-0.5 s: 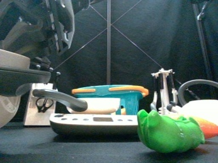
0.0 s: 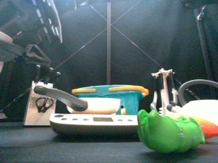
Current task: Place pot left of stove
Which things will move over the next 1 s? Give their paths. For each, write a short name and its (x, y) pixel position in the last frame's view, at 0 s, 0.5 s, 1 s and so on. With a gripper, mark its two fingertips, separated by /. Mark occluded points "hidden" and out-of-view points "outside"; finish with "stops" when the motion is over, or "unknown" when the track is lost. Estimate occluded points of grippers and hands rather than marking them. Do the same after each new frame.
beige pot with gray handles: (3, 51) (12, 100) (15, 115)
black robot gripper: (0, 46)/(5, 51) (20, 93)/(28, 91) (16, 104)/(25, 102)

